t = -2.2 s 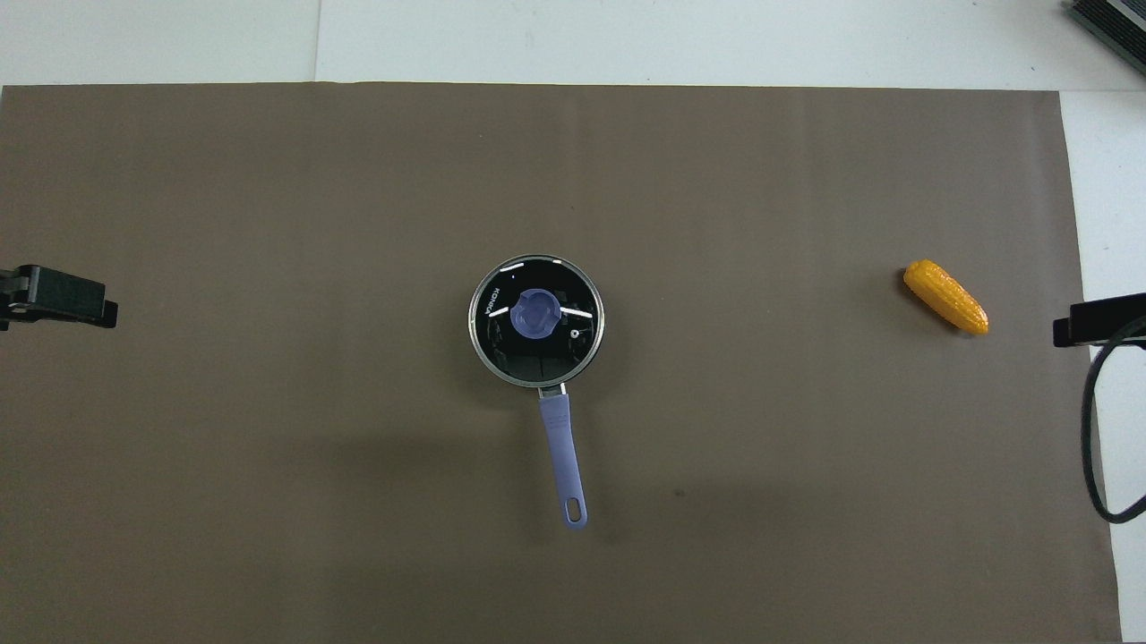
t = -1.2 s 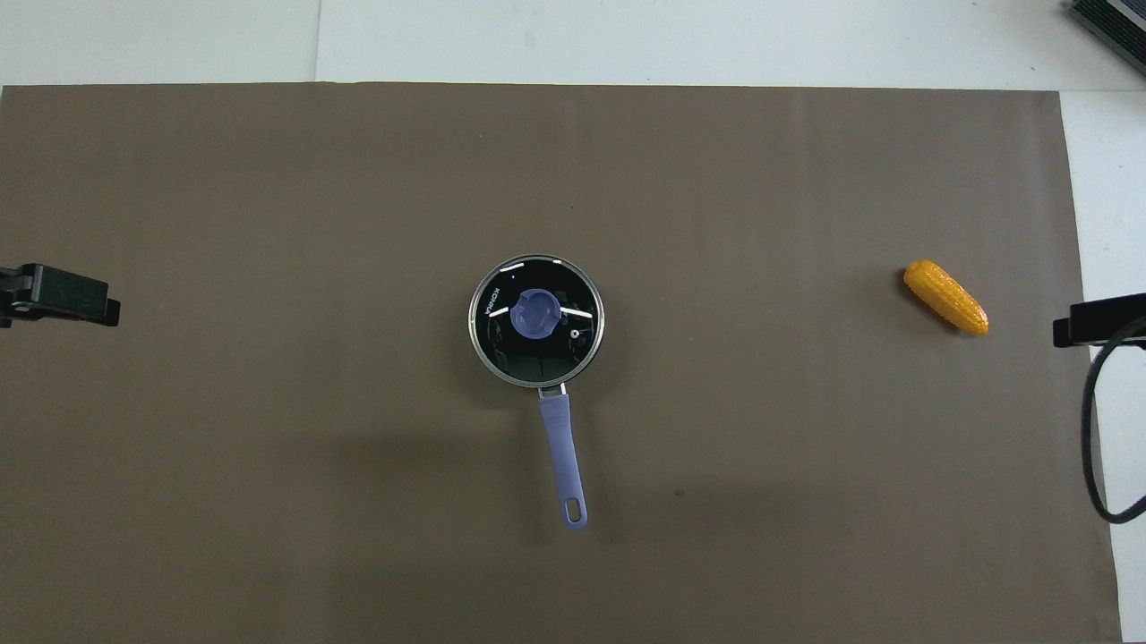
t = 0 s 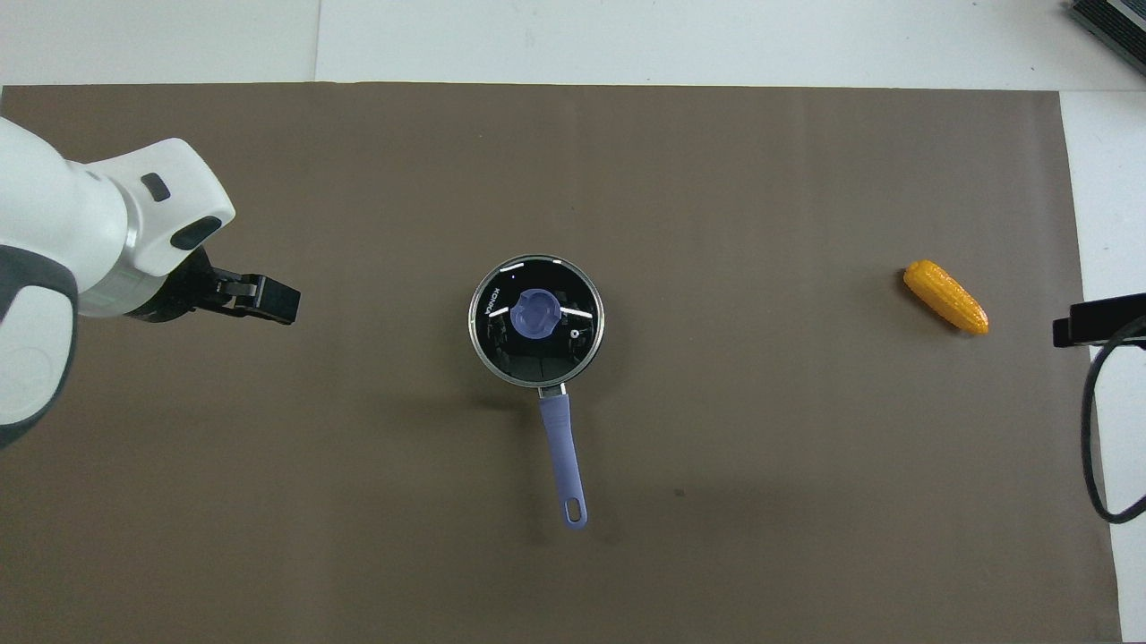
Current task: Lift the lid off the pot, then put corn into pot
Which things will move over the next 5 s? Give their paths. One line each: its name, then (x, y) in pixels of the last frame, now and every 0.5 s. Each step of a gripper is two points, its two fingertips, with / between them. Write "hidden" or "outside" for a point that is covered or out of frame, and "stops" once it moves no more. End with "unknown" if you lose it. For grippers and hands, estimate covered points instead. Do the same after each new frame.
glass lid with blue knob: (535, 320) (535, 320) (535, 320) (535, 320) (535, 320) (535, 320) (537, 319) (539, 317) (464, 275) (373, 256) (285, 261)
robot's left gripper: (280, 310)/(191, 299) (378, 313)/(293, 306) (482, 321)/(403, 320) (548, 325)/(476, 328) (564, 322)/(494, 327) (579, 316)/(509, 321) (563, 312)/(515, 316) (561, 304)/(512, 309) (491, 267)/(438, 271) (379, 248)/(323, 246) (250, 249)/(195, 242)
robot's right gripper: outside/(1065, 333) outside/(1065, 333) outside/(1065, 333) outside/(1065, 333) outside/(1065, 333) outside/(1065, 333) outside/(1065, 333) outside/(1065, 334) (1100, 276)/(1004, 282) (1042, 233)/(977, 268) (993, 248)/(950, 294)

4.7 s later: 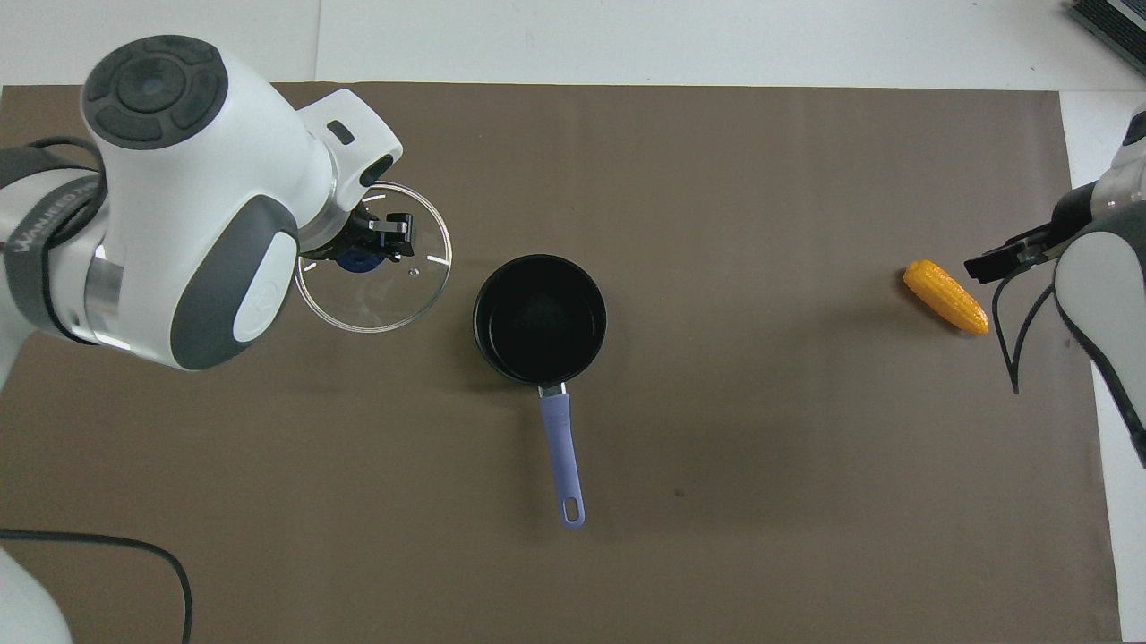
glass lid with blue knob: (372, 256) (220, 266) (164, 324) (170, 364) (188, 382) stops
yellow corn cob: (945, 297) (945, 297) (945, 297) (944, 296) (955, 274) (916, 252) (766, 271) (700, 294) (644, 316) (599, 330) (563, 335)
robot's left gripper: (329, 245)/(274, 241) (203, 255)/(149, 247) (160, 318)/(109, 312) (173, 365)/(126, 360) (191, 384)/(146, 378) (181, 349)/(111, 342) (173, 294)/(93, 292) (135, 279)/(44, 284) (119, 297)/(18, 303) (95, 296)/outside (102, 295)/outside
robot's right gripper: (1030, 233)/(975, 277) (986, 264)/(949, 309) (972, 266)/(936, 312) (947, 276)/(926, 300) (957, 261)/(938, 276) (925, 231)/(898, 238) (773, 253)/(744, 253) (682, 287)/(653, 285) (663, 296)/(634, 294) (607, 312)/(578, 311) (553, 327)/(525, 327)

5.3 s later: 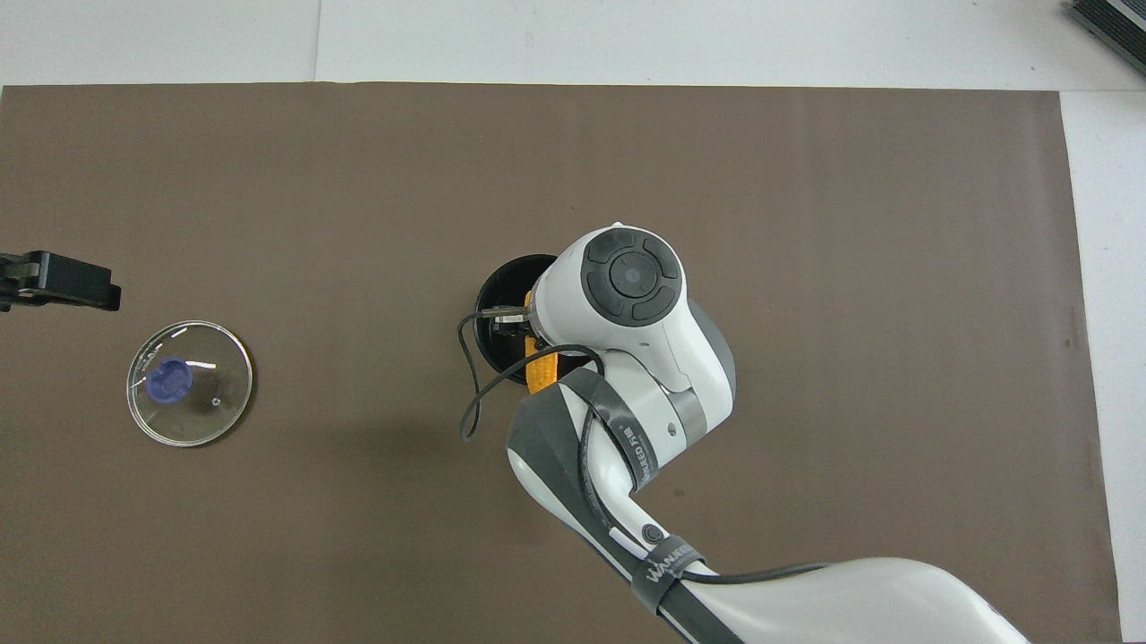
robot's right gripper: (559, 320)/(532, 320) (552, 313)/(526, 313) (551, 309)/(525, 310) (567, 307)/(508, 312) (609, 278)/(539, 279) (807, 243)/(726, 234) (927, 250)/(834, 234) (1055, 297)/(945, 284) (1096, 305)/(993, 285) (1106, 303)/(1002, 294) (1141, 303)/(1032, 294)

